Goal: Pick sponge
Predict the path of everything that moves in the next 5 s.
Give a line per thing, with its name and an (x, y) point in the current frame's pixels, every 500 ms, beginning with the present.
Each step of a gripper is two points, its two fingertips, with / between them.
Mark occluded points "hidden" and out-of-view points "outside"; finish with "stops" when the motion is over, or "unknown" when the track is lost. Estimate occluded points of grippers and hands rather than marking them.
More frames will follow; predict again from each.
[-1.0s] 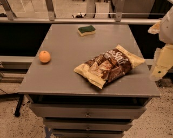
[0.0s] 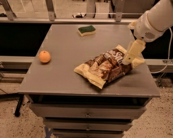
brown chip bag: (108, 66) (108, 66) (108, 66) (102, 59) (95, 53) (91, 49) stops
robot gripper: (125, 63)/(129, 26) (112, 55)/(119, 23) (107, 54)/(117, 23) (97, 48)/(110, 23) (87, 42)/(102, 22) (84, 38)/(101, 22) (83, 36)/(100, 22) (81, 35)/(98, 22) (80, 34)/(96, 22) (78, 34)/(93, 22) (79, 36)/(93, 24)

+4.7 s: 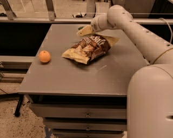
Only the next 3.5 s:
green and yellow sponge: (86, 31) (86, 31) (86, 31) (85, 31) (84, 31) (85, 27) (84, 21) (84, 17)
robot gripper: (78, 34)/(92, 22) (80, 36)/(93, 25) (82, 36)/(93, 26) (84, 35)/(93, 27) (86, 34)/(92, 28) (86, 31)/(92, 24) (87, 26)/(93, 18) (88, 23)/(94, 14)

